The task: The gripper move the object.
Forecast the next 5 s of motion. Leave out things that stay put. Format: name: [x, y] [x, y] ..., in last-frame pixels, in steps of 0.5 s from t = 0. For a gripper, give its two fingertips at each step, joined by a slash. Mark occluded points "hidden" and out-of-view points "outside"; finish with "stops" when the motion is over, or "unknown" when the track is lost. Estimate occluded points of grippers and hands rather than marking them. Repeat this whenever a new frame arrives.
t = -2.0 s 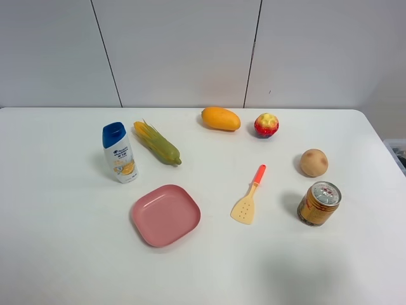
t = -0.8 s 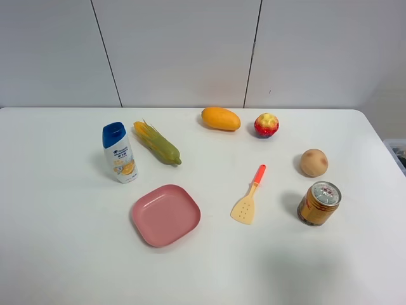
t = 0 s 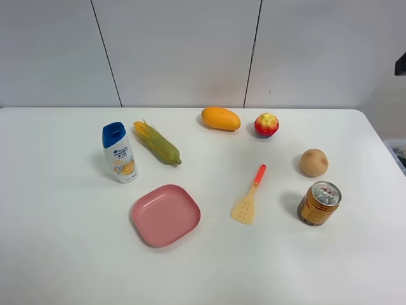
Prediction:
red and yellow dimpled ball: [266, 125] [266, 125] [266, 125] [266, 125] [266, 125] [263, 119] [260, 112] [211, 134] [175, 172] [165, 188] [168, 205]
black robot gripper: outside [317, 85]/[363, 79] [278, 101]/[313, 90] [264, 118]/[289, 107] [257, 132]/[278, 122] [251, 128]/[273, 116] [246, 119]/[270, 106] [197, 145]/[220, 129] [163, 189]/[184, 169] [155, 206]/[174, 186] [157, 220]/[177, 201]

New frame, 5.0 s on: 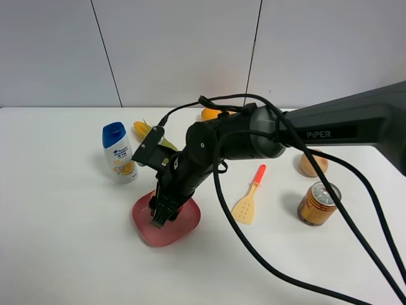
red and yellow dimpled ball: [167, 205] [169, 211] [170, 212] stops
black robot gripper: [157, 220]/[177, 201] [158, 226]/[178, 207] [157, 227]/[179, 207] [154, 227]/[180, 208] [176, 202]/[202, 194] [235, 155]/[262, 160] [271, 132]/[301, 139] outside outside outside outside

